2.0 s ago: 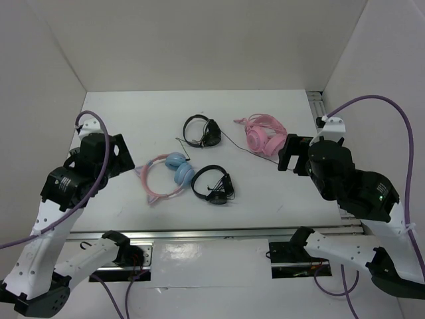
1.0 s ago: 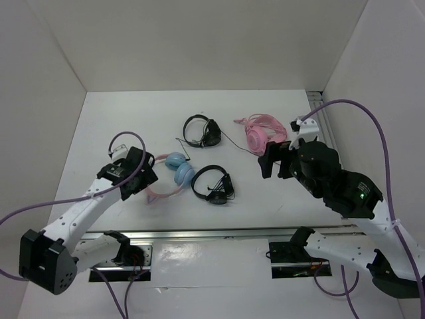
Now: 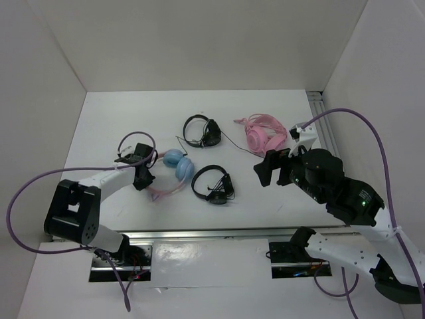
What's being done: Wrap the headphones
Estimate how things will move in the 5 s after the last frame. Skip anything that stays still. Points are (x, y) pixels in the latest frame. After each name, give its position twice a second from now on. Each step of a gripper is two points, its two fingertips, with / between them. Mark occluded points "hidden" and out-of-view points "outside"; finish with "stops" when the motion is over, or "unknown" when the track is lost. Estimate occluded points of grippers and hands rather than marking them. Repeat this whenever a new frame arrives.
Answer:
pink and blue cat-ear headphones: (167, 173) (166, 159) (160, 132) (161, 134) (162, 135) (162, 134) (161, 131) (167, 142) (204, 182) (213, 187) (198, 180)
robot's left gripper: (146, 186)/(146, 186) (143, 177)/(143, 177) (129, 134)/(129, 134) (128, 134)/(128, 134) (127, 138)/(127, 138) (130, 137)/(130, 137) (129, 133)/(129, 133) (134, 140)/(134, 140) (184, 169)/(184, 169) (192, 172)/(192, 172) (175, 159)/(175, 159)
robot's right gripper: (254, 166)/(279, 159) (244, 164)/(266, 155) (220, 154)/(240, 138) (220, 132)/(229, 126) (228, 130)/(231, 127) (217, 143)/(228, 131) (213, 145)/(216, 142) (235, 134)/(235, 134) (233, 123)/(233, 123) (217, 144)/(217, 144) (209, 150)/(209, 150)

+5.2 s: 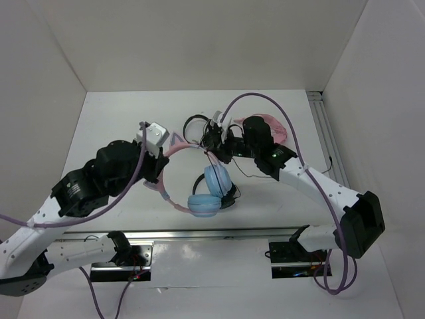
pink and blue cat-ear headphones: (193, 178) (191, 147) (207, 109) (213, 102) (208, 101) (202, 101) (192, 122) (208, 152) (215, 165) (209, 166) (201, 159)
robot's left gripper: (169, 158)/(169, 158) (160, 138)/(160, 138) (172, 109)/(172, 109) (179, 102)/(179, 102) (173, 102)/(173, 102) (169, 103)/(169, 103) (165, 117)/(165, 117) (185, 147)/(185, 147) (192, 150)/(192, 150) (186, 151)/(186, 151) (174, 142)/(174, 142)
robot's right gripper: (205, 152)/(205, 151) (198, 154)/(198, 154) (201, 161)/(201, 161) (204, 162)/(204, 162) (203, 168)/(203, 167) (202, 169)/(202, 169) (210, 147)/(210, 147) (236, 128)/(236, 128) (242, 118)/(242, 118) (233, 124)/(233, 124) (215, 124)/(215, 124)

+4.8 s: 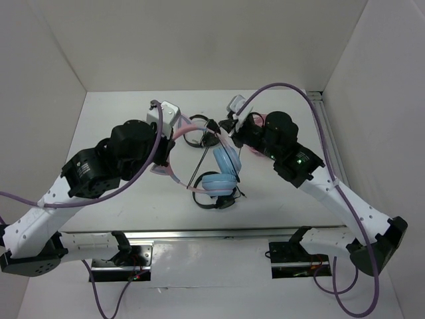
pink and blue cat-ear headphones: (201, 160) (201, 157) (210, 144) (214, 126) (203, 113) (200, 95) (190, 121) (192, 146) (196, 171) (198, 177) (197, 179)
robot's left gripper: (174, 142)/(174, 142) (175, 136)/(175, 136) (181, 128)/(181, 128) (181, 116)/(181, 116) (165, 108)/(165, 108) (163, 97)/(163, 97) (158, 119)/(158, 119) (163, 139)/(163, 139) (177, 163)/(177, 163) (179, 157)/(179, 157) (179, 160)/(179, 160)
robot's right gripper: (221, 122)/(221, 122) (215, 121)/(215, 120) (206, 127)/(206, 127) (202, 136)/(202, 135) (199, 144)/(199, 144) (186, 168)/(186, 168) (186, 186)/(186, 186) (192, 182)/(192, 182) (207, 161)/(207, 161) (214, 146)/(214, 146) (225, 136)/(228, 133)

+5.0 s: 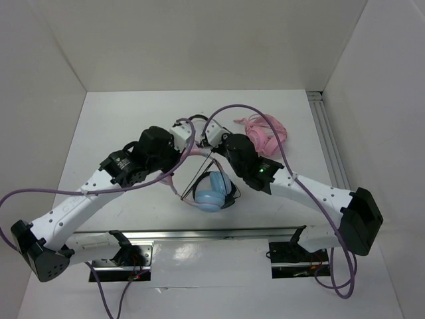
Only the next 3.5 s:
pink and blue cat-ear headphones: (197, 179) (188, 177) (176, 174) (161, 170) (149, 170) (154, 171) (146, 181) (145, 181)
robot's left gripper: (178, 160)/(178, 160) (171, 161)/(171, 161) (157, 158)/(157, 158) (135, 165)/(135, 165) (121, 173)/(121, 173) (124, 178)/(129, 176) (108, 184)/(122, 178) (110, 167)/(133, 157)
robot's right gripper: (226, 136)/(229, 133) (232, 135)/(242, 126) (234, 128)/(249, 119) (222, 125)/(245, 113) (213, 134)/(237, 118) (215, 133)/(240, 117) (214, 133)/(240, 117) (223, 129)/(251, 121)

